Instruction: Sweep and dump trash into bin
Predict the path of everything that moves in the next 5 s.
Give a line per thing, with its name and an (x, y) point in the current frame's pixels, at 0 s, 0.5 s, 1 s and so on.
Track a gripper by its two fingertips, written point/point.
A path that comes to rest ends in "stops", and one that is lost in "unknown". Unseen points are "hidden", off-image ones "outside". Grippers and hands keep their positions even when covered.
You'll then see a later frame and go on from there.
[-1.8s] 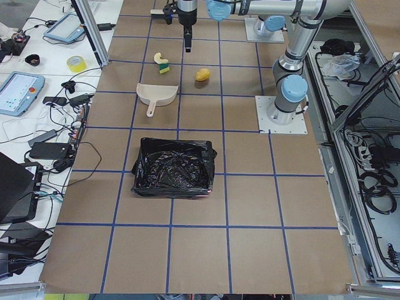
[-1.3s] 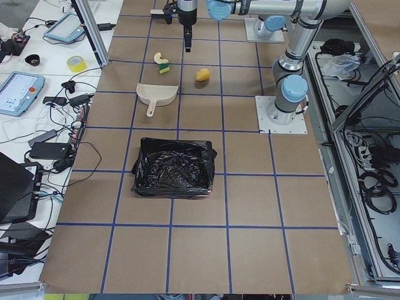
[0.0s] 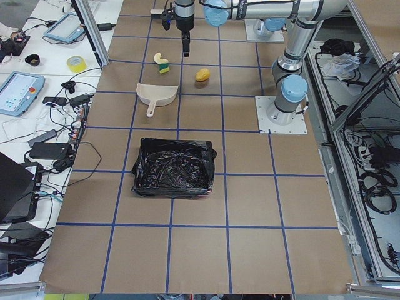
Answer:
robot's left gripper: (186, 57)/(186, 44) (187, 58)/(186, 45) (187, 57)/(186, 45) (182, 60)/(179, 47) (178, 70)/(167, 59) (169, 80)/(153, 73) (157, 93)/(141, 88) (157, 110)/(141, 107) (158, 115)/(142, 113) (159, 112)/(142, 110) (158, 111)/(143, 110)
robot's right gripper: outside outside outside outside (171, 3)/outside (174, 11)/(173, 4) (180, 14)/(180, 7) (182, 12)/(182, 7) (184, 14)/(184, 9) stops

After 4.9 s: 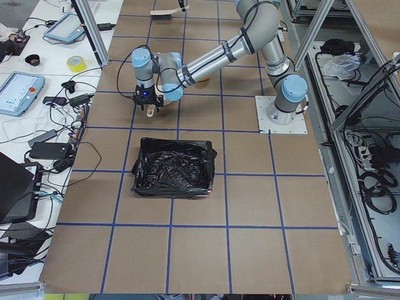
beige dustpan: (156, 96) (156, 96) (155, 93) (155, 88) (155, 87) (154, 85) stops
beige hand brush: (168, 13) (167, 11) (166, 12) (164, 20) (166, 29) (168, 38) (170, 46) (166, 54) (162, 61) stops
robot's left gripper: (158, 111)/(143, 110) (154, 111)/(147, 110) (152, 108)/(146, 107) (150, 100)/(144, 99) (152, 98)/(146, 97) stops
robot's right gripper: (184, 13)/(183, 11) (183, 12)/(183, 10) (182, 11)/(182, 8) (183, 21)/(183, 18) (187, 36)/(188, 33) (189, 47)/(190, 45) (190, 56)/(191, 54) (188, 66)/(189, 64) (182, 73)/(183, 71) (178, 70)/(179, 69) (179, 65)/(179, 63)

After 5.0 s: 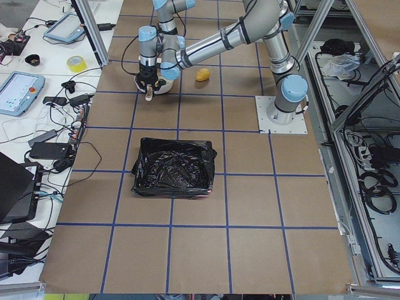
beige dustpan: (154, 83) (160, 87) (167, 92) (173, 96) (186, 94) (193, 93) (193, 94) (193, 94) (193, 94) (192, 93) (189, 89)
beige hand brush: (159, 61) (174, 58) (190, 54) (206, 50) (210, 57) (210, 62) (207, 66) (203, 73) (199, 80) (197, 80) (193, 63)
yellow-green sponge: (157, 83) (163, 87) (169, 91) (175, 95) hidden hidden hidden hidden hidden hidden hidden
robot's left gripper: (153, 97)/(147, 96) (154, 97)/(148, 97) (153, 101)/(147, 100) (166, 110)/(160, 109) (187, 108)/(181, 107) (195, 106)/(189, 106) stops
robot's right gripper: (179, 64)/(180, 61) (189, 51)/(189, 48) (208, 43)/(209, 40) (223, 49)/(224, 46) (231, 58)/(232, 54) (231, 65)/(233, 62) (229, 70)/(230, 67) (225, 80)/(226, 77) (220, 86)/(221, 84) (219, 85)/(219, 82) (219, 72)/(218, 70)

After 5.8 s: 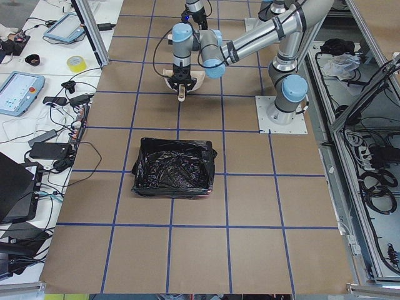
beige dustpan: (184, 82) (174, 77) (166, 80) (162, 102) (162, 125) (162, 148) (159, 159) (154, 164) (152, 160) (151, 157) (147, 157)
beige hand brush: (187, 37) (181, 23) (176, 12) (173, 10) (173, 11) stops
pale curved bread piece: hidden hidden (155, 78) (149, 100) (149, 122) (148, 144) (146, 153) (142, 155) (158, 153) (173, 151) (172, 155)
golden bread roll: hidden hidden (159, 74) (156, 90) hidden hidden hidden (162, 159) (179, 161) (196, 163) (196, 162)
robot's left gripper: (185, 97)/(179, 97) (176, 87)/(170, 87) (169, 101)/(162, 100) (170, 126)/(162, 126) (171, 154)/(162, 154) (163, 177)/(155, 176) (157, 192)/(149, 190) (144, 192)/(135, 188) (138, 185)/(130, 180) (131, 174)/(125, 168) (124, 173)/(118, 165)
robot's right gripper: (207, 43)/(208, 40) (199, 24)/(200, 21) (193, 12)/(194, 10) (191, 10)/(191, 8) (191, 12)/(191, 9) (191, 13)/(191, 11) (191, 14)/(191, 11) (191, 14)/(191, 11) (189, 14)/(189, 6) (184, 1)/outside outside

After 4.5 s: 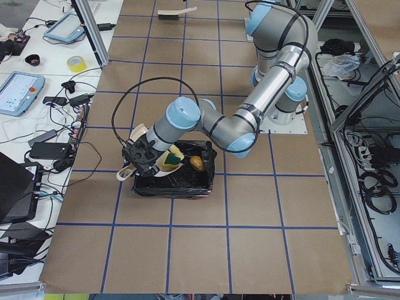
beige dustpan: (151, 157) (147, 157) (144, 155) (142, 117) (143, 97) (146, 89) (148, 89) (151, 90) (152, 92) (154, 93) (155, 95)
pale curved bread piece: (173, 151) (172, 155) (171, 159) stops
yellow-green sponge: (171, 161) (178, 163) (185, 165) stops
robot's left gripper: (131, 175)/(125, 168) (124, 173)/(118, 166) (119, 160)/(113, 153) (119, 118)/(112, 113) (127, 105)/(120, 102) (137, 102)/(130, 100) (145, 104)/(139, 102) (148, 105)/(142, 104) (149, 108)/(143, 107) (150, 110)/(144, 109) (151, 112)/(145, 112)
robot's right gripper: (184, 2)/outside outside outside outside outside outside stops

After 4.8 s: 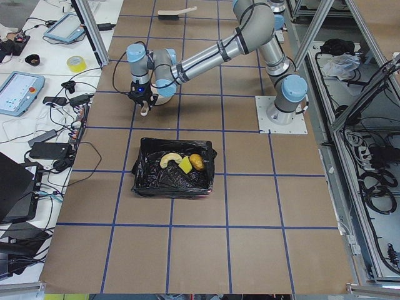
robot's left gripper: (150, 111)/(144, 111) (152, 111)/(146, 111) (153, 110)/(147, 110) (153, 109)/(147, 108) (153, 107)/(145, 106) (151, 97)/(140, 94) (151, 82)/(140, 74) (156, 70)/(146, 58) (163, 60)/(159, 48) (175, 54)/(178, 43) (183, 53)/(186, 41)

